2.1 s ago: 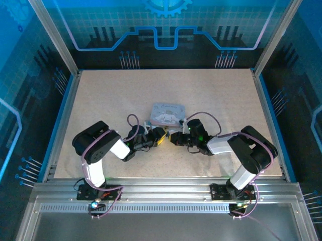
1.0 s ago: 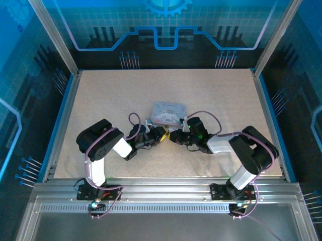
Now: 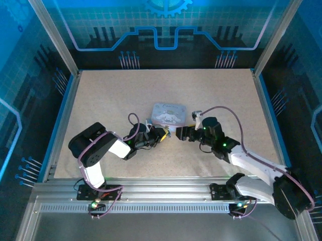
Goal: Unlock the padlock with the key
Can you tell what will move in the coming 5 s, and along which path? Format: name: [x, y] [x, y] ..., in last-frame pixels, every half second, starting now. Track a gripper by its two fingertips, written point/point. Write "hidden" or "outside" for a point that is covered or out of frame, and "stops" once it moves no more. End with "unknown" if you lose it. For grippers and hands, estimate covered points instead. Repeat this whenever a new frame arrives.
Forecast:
robot's right gripper: [177, 129]/[188, 127] [176, 138]/[188, 123] [176, 144]/[184, 127] [173, 147]/[178, 131] [170, 143]/[172, 134] [170, 139]/[171, 135] [169, 136]/[170, 135] stops

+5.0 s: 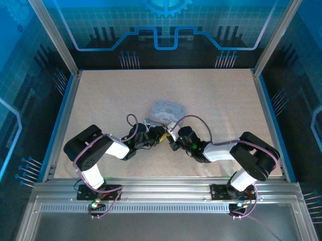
small blue padlock: [166, 132] [167, 131] [171, 131] [173, 131] [174, 131] [172, 132] stops
small silver key: [168, 135] [170, 134] [173, 135] [175, 135] [175, 135] [172, 136] stops
robot's left gripper: [165, 133]/[166, 131] [161, 135]/[165, 129] [146, 130]/[154, 123] [143, 119]/[153, 113] [149, 119]/[158, 114] [150, 120]/[158, 116] [149, 122]/[157, 118] [149, 128]/[157, 124] stops
robot's right gripper: [168, 134]/[168, 134] [170, 135]/[170, 135] [174, 135]/[174, 135] [177, 135]/[177, 135] [177, 135]/[177, 135] [177, 136]/[181, 135] [176, 127]/[184, 125] [172, 121]/[180, 120] [173, 127]/[180, 125] [169, 129]/[175, 127] [167, 129]/[172, 128]

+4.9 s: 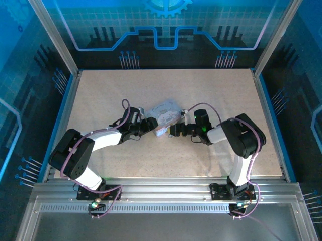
small blue padlock: [170, 133] [170, 133] [170, 133] [171, 133] [173, 133] [174, 132] [177, 132] [180, 132] [184, 139] [187, 153] [186, 160]
small silver key: [170, 137] [170, 137] [169, 137] [170, 137] [171, 137] [173, 137] [176, 136] [178, 135] [182, 142] [186, 158] [185, 164]
robot's left gripper: [149, 129]/[157, 124] [149, 129]/[157, 124] [149, 129]/[157, 124] [149, 129]/[157, 124] [149, 129]/[157, 125] [150, 130]/[158, 126] [149, 131]/[158, 126] [143, 131]/[153, 126] [130, 130]/[144, 125] [125, 132]/[139, 126] [125, 132]/[139, 126]
robot's right gripper: [167, 129]/[173, 128] [168, 130]/[171, 129] [169, 130]/[171, 129] [171, 129]/[171, 129] [173, 129]/[173, 129] [174, 128]/[175, 128] [176, 125]/[176, 125] [180, 123]/[180, 123] [183, 134]/[184, 134] [187, 151]/[188, 151] [184, 156]/[185, 156]

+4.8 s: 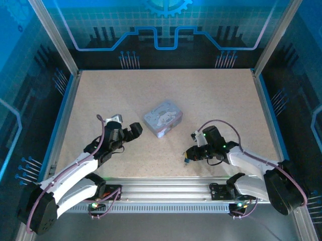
robot's left gripper: [125, 132]/[139, 126] [125, 132]/[139, 126] [124, 133]/[138, 127] [121, 130]/[135, 124] [107, 125]/[123, 119] [99, 122]/[117, 117] [101, 117]/[120, 115] [102, 117]/[121, 115] [106, 113]/[123, 113] stops
robot's right gripper: [186, 155]/[186, 155] [182, 156]/[183, 156] [180, 154]/[183, 154] [187, 138]/[193, 137] [202, 121]/[217, 121] [212, 120]/[229, 121] [211, 117]/[228, 116] [208, 115]/[225, 112] stops

